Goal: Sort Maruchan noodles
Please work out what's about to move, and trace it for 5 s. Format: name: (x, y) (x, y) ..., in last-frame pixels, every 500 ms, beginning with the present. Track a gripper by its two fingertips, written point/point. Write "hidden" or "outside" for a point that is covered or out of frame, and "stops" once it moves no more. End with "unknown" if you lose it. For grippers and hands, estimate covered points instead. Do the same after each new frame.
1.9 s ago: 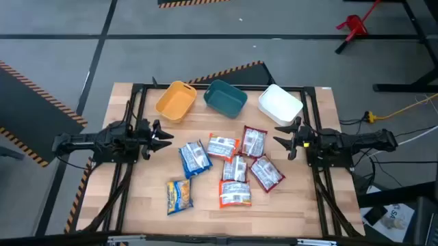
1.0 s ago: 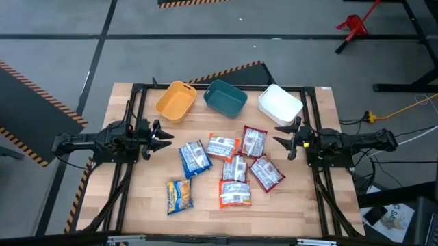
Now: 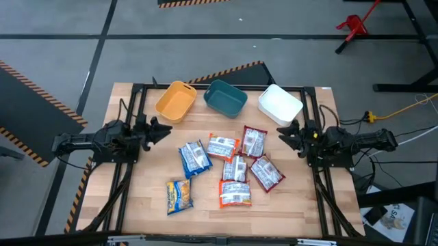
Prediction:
robot's left gripper: (173, 128)/(171, 132) (170, 122)/(169, 125) (163, 112)/(160, 115) (189, 138)/(188, 144) (202, 137)/(203, 143) (205, 134)/(207, 138) (204, 150)/(205, 153) (207, 146)/(207, 152) (190, 148)/(190, 155) (179, 146)/(179, 155) (181, 145)/(181, 154)
robot's right gripper: (280, 134)/(278, 128) (280, 125)/(280, 121) (280, 127)/(279, 123) (277, 129)/(277, 125) (275, 133)/(275, 128) stops

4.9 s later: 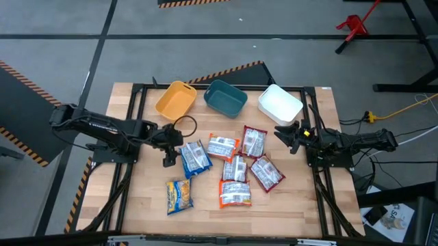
blue noodle packet with white label: (195, 157) (195, 157) (195, 157) (194, 157) (196, 153) (193, 135) (179, 110) (171, 97) (171, 102) (171, 105) (171, 107)
robot's left gripper: (182, 145)/(182, 154) (182, 145)/(182, 155) (184, 149)/(184, 158) (184, 153)/(184, 154) (185, 150)/(185, 150) (184, 131)/(184, 131) (172, 107)/(172, 107) (164, 105)/(164, 105) (169, 108)/(169, 108) (169, 108)/(171, 107) (178, 107)/(180, 107)

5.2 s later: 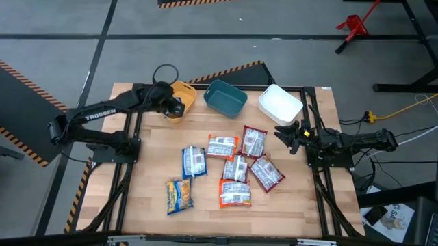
blue noodle packet with white label: (171, 108) (171, 108) (170, 107) (170, 107) (170, 105) (170, 105) (170, 106) (172, 106) (175, 107) (184, 105) (184, 105)
robot's left gripper: (177, 104)/(177, 104) (173, 103)/(174, 106) (172, 113)/(173, 116) (177, 112)/(179, 114) (175, 100)/(177, 102) (166, 97)/(169, 103) (158, 90)/(163, 98) (159, 103)/(164, 111) (168, 113)/(175, 119) (183, 113)/(189, 117) (183, 113)/(189, 118)

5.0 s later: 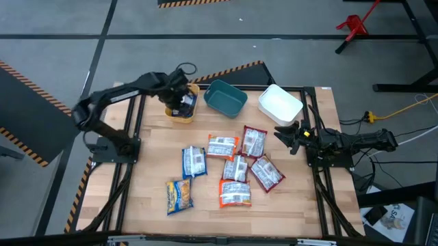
blue noodle packet with white label: (194, 161) (194, 161) (194, 161) (195, 161) (197, 160) (201, 159) (205, 156) (197, 119) (185, 96) (178, 90) (179, 98)
robot's left gripper: (183, 112)/(189, 116) (185, 142)/(186, 153) (184, 146)/(183, 158) (188, 148)/(185, 160) (188, 153)/(186, 160) (189, 158)/(189, 158) (192, 154)/(192, 154) (185, 123)/(185, 123) (173, 97)/(173, 97) (179, 96)/(179, 96) (181, 108)/(181, 108)

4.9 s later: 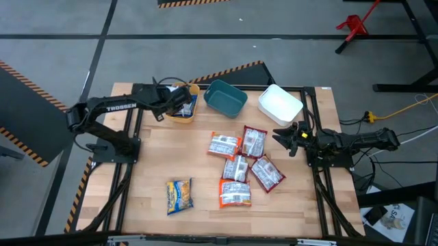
robot's left gripper: (179, 106)/(179, 106) (183, 109)/(183, 109) (185, 111)/(187, 110) (184, 105)/(188, 104) (180, 106)/(182, 106) (187, 113)/(189, 113) (187, 102)/(189, 102) (188, 154)/(189, 155) (176, 189)/(175, 196) (173, 180)/(171, 191) (173, 179)/(171, 191)

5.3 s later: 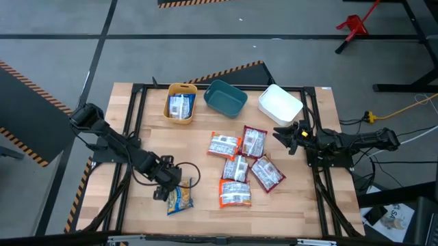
blue and yellow noodle packet: (179, 196) (179, 196) (180, 197) (181, 197) (183, 196) (185, 195) (184, 191) (186, 174) (192, 150) (198, 126) (183, 91)
robot's left gripper: (173, 176)/(171, 188) (174, 178)/(172, 190) (170, 180)/(169, 192) (170, 186)/(168, 198) (173, 185)/(171, 195) (175, 189)/(175, 189) (171, 188)/(171, 188) (177, 172)/(177, 172) (185, 148)/(185, 148) (191, 128)/(191, 128) (179, 96)/(179, 96)

